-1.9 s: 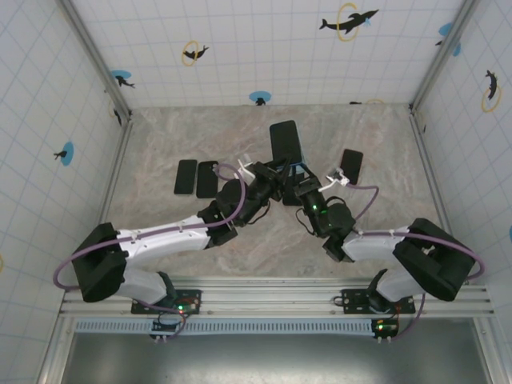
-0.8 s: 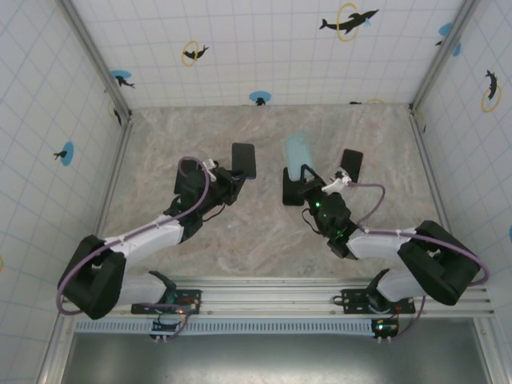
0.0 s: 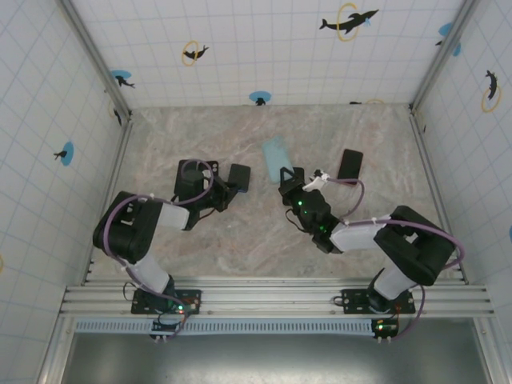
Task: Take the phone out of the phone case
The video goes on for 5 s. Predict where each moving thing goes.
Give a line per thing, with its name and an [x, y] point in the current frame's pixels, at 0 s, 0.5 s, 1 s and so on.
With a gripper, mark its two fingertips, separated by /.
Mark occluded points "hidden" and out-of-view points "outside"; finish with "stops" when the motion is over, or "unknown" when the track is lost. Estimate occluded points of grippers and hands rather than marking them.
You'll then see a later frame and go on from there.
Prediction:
light blue phone case: [278, 160] [274, 162] [273, 165] [272, 169] [270, 173] [266, 178] [262, 178] [260, 180] stops
robot's left gripper: [240, 187]/[240, 185] [238, 184]/[238, 183] [239, 187]/[239, 181] [237, 198]/[238, 187] [238, 198]/[239, 185] [235, 201]/[238, 186] [227, 192]/[233, 177] [228, 189]/[234, 175] [229, 187]/[236, 172] [229, 187]/[236, 173] [226, 190]/[233, 176]
robot's right gripper: [283, 169]/[284, 170] [281, 171]/[282, 172] [279, 174]/[280, 176] [278, 177]/[279, 178] [275, 180]/[275, 181] [270, 184]/[270, 185] [264, 183]/[265, 184] [259, 181]/[265, 191] [256, 184]/[269, 195] [260, 182]/[275, 192] [257, 199]/[277, 194]

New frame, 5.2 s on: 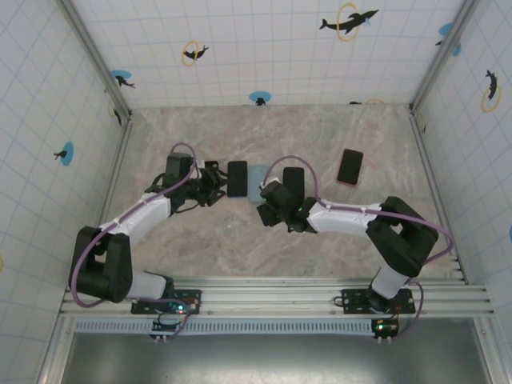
black phone with purple edge: [294, 186] [294, 186] [294, 186] [294, 186] [294, 186] [294, 186] [294, 186] [295, 186] [298, 185] [297, 183] [277, 174]
black phone case: [294, 186] [294, 186] [294, 186] [294, 186] [294, 186] [294, 186] [294, 186] [295, 186] [298, 185] [297, 183] [277, 174]
robot's left gripper: [225, 192]/[233, 179] [223, 193]/[232, 179] [223, 193]/[232, 180] [223, 194]/[232, 180] [223, 194]/[232, 180] [223, 194]/[233, 180] [223, 196]/[235, 178] [224, 197]/[236, 178] [224, 196]/[236, 178] [228, 191]/[240, 173] [255, 167]/[268, 157]
robot's right gripper: [262, 210]/[280, 201] [265, 213]/[281, 203] [263, 201]/[279, 192] [263, 200]/[280, 192] [281, 189]/[309, 185] [282, 183]/[309, 183] [283, 187]/[308, 189] [284, 187]/[305, 188] [285, 186]/[305, 187] [288, 180]/[309, 179] [266, 178]/[286, 174]

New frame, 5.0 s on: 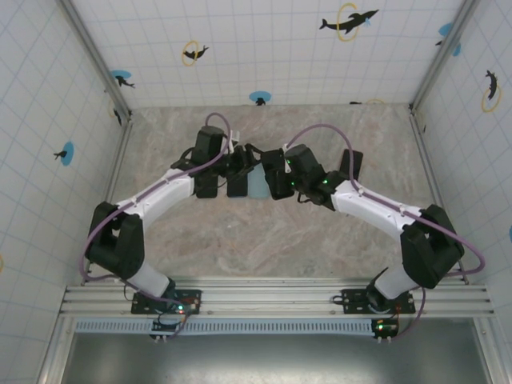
black phone with purple edge: [277, 174] [274, 177] [272, 173] [267, 156] [262, 139] [263, 136] [265, 136] [265, 138] stops
black phone case: [277, 174] [274, 177] [272, 173] [267, 156] [262, 139] [263, 136] [265, 136] [265, 138] stops
robot's left gripper: [253, 168]/[266, 157] [264, 166]/[269, 162] [269, 161]/[270, 160] [256, 139]/[257, 138] [251, 124]/[252, 123] [252, 121]/[252, 120] [252, 123]/[252, 121] [252, 125]/[252, 123] [251, 129]/[251, 127] [252, 130]/[251, 128] [253, 124]/[253, 122]
robot's right gripper: [267, 177]/[288, 173] [262, 181]/[281, 176] [261, 178]/[282, 175] [276, 168]/[298, 168] [271, 163]/[276, 165] [267, 162]/[268, 162] [267, 162]/[268, 162] [269, 162]/[270, 162] [270, 165]/[271, 165] [272, 169]/[273, 169] [279, 177]/[287, 176]

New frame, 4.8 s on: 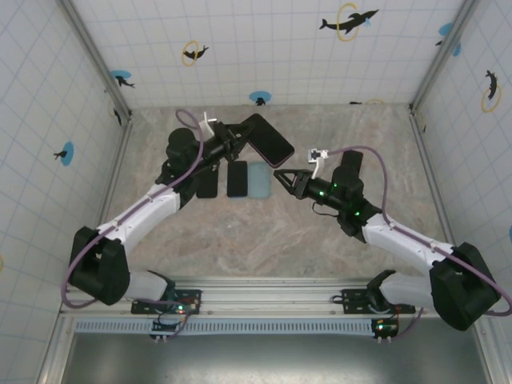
black phone with purple edge: [267, 141] [254, 143] [253, 150] [251, 157] [249, 162] [248, 160] [248, 157] [249, 158] [253, 164] [253, 146] [253, 144]
black phone case: [267, 141] [254, 143] [253, 150] [251, 157] [249, 162] [248, 160] [248, 157] [249, 158] [253, 164] [253, 146] [253, 144]
robot's left gripper: [254, 127]/[254, 126] [250, 124]/[251, 124] [252, 145]/[252, 147] [251, 148]/[251, 150] [251, 147]/[251, 149] [250, 145]/[250, 147] [250, 142]/[250, 144] [249, 138]/[249, 139] [252, 145]/[253, 146] [246, 127]/[247, 127] [244, 126]/[244, 125]
robot's right gripper: [275, 172]/[280, 172] [288, 182]/[293, 173] [271, 194]/[271, 180] [263, 198]/[261, 186] [260, 193]/[259, 186] [259, 190]/[258, 187] [260, 184]/[260, 180] [261, 174]/[261, 171] [263, 175]/[264, 166] [285, 163]/[290, 156] [283, 159]/[286, 156]

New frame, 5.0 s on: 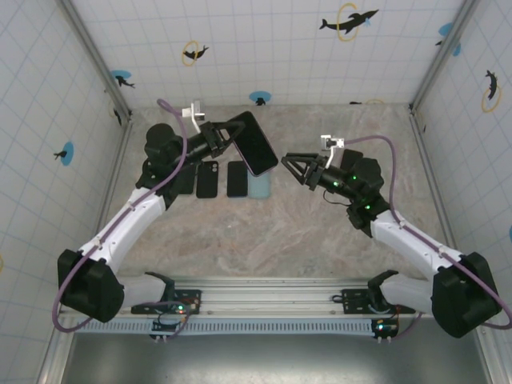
black phone with purple edge: [253, 144] [253, 143] [252, 142] [253, 143] [257, 147] [261, 150] [265, 154] [271, 152] [284, 142] stops
black phone case: [253, 144] [253, 143] [252, 142] [253, 143] [257, 147] [261, 150] [265, 154] [271, 152] [284, 143] stops
robot's left gripper: [244, 126]/[244, 125] [243, 124]/[243, 123] [243, 123]/[243, 122] [246, 126]/[246, 125] [252, 130]/[251, 129] [249, 135]/[249, 133] [253, 142]/[253, 138] [252, 147]/[253, 134] [255, 164]/[257, 151] [277, 170]/[276, 157] [284, 170]/[283, 160]
robot's right gripper: [283, 159]/[287, 156] [279, 161]/[282, 158] [282, 156]/[284, 153] [277, 159]/[280, 157] [271, 154]/[272, 156] [269, 155]/[269, 156] [273, 157]/[273, 158] [280, 154]/[279, 155] [294, 147]/[294, 147] stops

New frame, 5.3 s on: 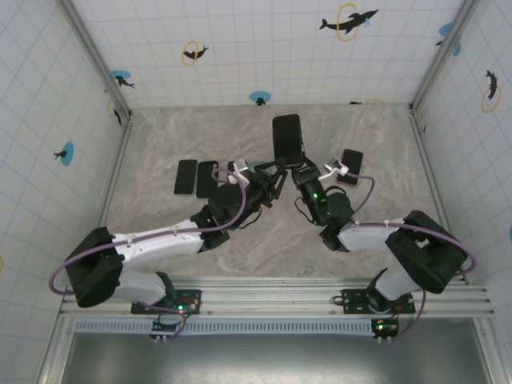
black phone with purple edge: [288, 141] [288, 140] [287, 139] [286, 140] [289, 142] [292, 144] [291, 151] [282, 158] [280, 164] [284, 172] [286, 174]
black phone case: [289, 142] [288, 141] [288, 140] [287, 141] [289, 144] [292, 146] [302, 147] [319, 147] [326, 156] [326, 169] [326, 172]
robot's left gripper: [286, 171]/[284, 161] [291, 169]/[290, 161] [290, 166]/[289, 159] [288, 163]/[286, 155] [291, 156]/[289, 149] [292, 151]/[292, 150] [293, 157]/[293, 155] [285, 172]/[284, 170] [280, 176]/[280, 174] [284, 178]/[284, 176] [287, 181]/[288, 179]
robot's right gripper: [293, 149]/[293, 150] [296, 147]/[296, 147] [294, 147]/[294, 147] [292, 149]/[292, 149] [296, 151]/[296, 152] [296, 153]/[296, 153] [302, 159]/[302, 159] [325, 156]/[326, 156] [332, 158]/[333, 158] [332, 174]/[332, 175] [333, 179]/[333, 180]

